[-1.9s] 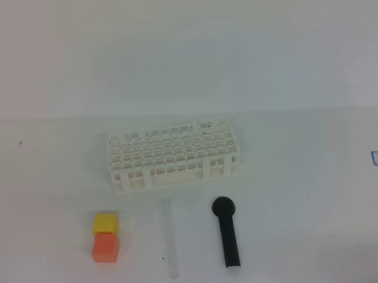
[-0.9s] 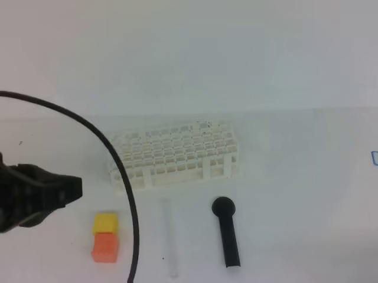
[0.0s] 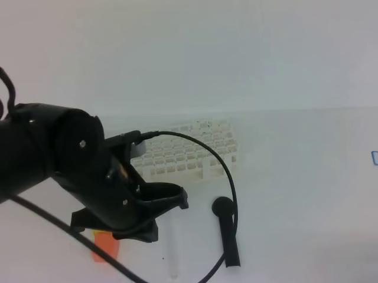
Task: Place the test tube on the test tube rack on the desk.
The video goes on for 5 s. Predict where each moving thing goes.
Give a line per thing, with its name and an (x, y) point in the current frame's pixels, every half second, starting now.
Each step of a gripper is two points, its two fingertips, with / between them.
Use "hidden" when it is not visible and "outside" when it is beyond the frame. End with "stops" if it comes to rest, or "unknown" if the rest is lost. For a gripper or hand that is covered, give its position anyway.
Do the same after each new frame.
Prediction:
clear glass test tube: (170, 238) (170, 238) (170, 238) (170, 238) (170, 238) (173, 230) (181, 190) (180, 146) (173, 158) (181, 182) (199, 195)
left gripper: (151, 241)/(177, 221) (146, 245)/(180, 236) (157, 251)/(193, 248) (155, 256)/(190, 255) (160, 260)/(189, 260) (168, 251)/(181, 251) (174, 208)/(182, 206) (176, 173)/(181, 165) (175, 190)/(170, 179) (185, 213)/(175, 200) (203, 225)/(192, 209)

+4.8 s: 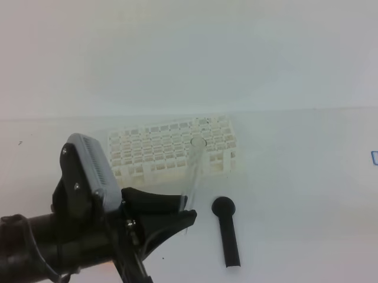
clear glass test tube: (191, 186) (210, 208) (207, 202) (211, 208) (223, 226) (223, 226) (222, 224) (220, 221) (251, 183) (303, 121) (303, 133)
left gripper: (195, 216)/(185, 201) (216, 240)/(202, 221) (213, 236)/(202, 218) (217, 244)/(209, 225) (229, 264)/(221, 244) (230, 265)/(222, 245) (230, 263)/(222, 243) (229, 261)/(223, 240) (225, 253)/(221, 236) (219, 241)/(217, 231) (159, 188)/(159, 180)
right gripper: outside (363, 203)/(368, 188) (325, 204)/(330, 186) (282, 204)/(286, 182) (233, 204)/(236, 176) (211, 204)/(215, 170) (189, 205)/(191, 179) (179, 203)/(180, 184) (210, 162)/(214, 144) (263, 97)/(271, 78) (261, 108)/(269, 90)

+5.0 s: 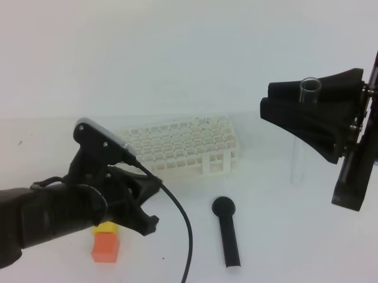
clear glass test tube: (303, 133) (301, 136) (299, 139) (286, 140) (257, 140) (227, 142) (193, 149) (149, 129) (141, 126) (141, 128) (143, 117)
left gripper: (159, 188)/(159, 180) (139, 162)/(135, 153) (118, 135)/(112, 125) (91, 136)/(82, 126) (54, 179)/(44, 168) (27, 221)/(14, 210) (30, 252)/(19, 244) (25, 255)/(12, 246) stops
right gripper: (261, 108)/(269, 90) (259, 113)/(267, 94) (257, 117)/(264, 99) (245, 120)/(252, 102) (219, 120)/(224, 103) (191, 124)/(196, 108) (157, 133)/(161, 118) (114, 111)/(119, 99) (110, 107)/(116, 96) (109, 109)/(114, 99) (116, 93)/(123, 84)

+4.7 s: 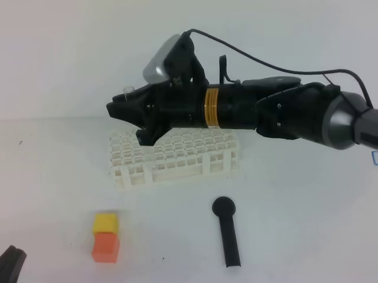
clear glass test tube: (141, 128) (144, 109) (125, 122) (111, 133) (112, 139) (113, 144) (114, 149) (115, 152) (115, 155) stops
right gripper: (108, 109)/(113, 99) (122, 82)/(130, 74) (103, 96)/(113, 89) (84, 107)/(94, 100) (86, 112)/(96, 105) (89, 117)/(98, 111) (89, 120)/(100, 113) (86, 122)/(103, 112) (99, 118)/(119, 106) (173, 93)/(192, 84) (271, 75)/(289, 66)

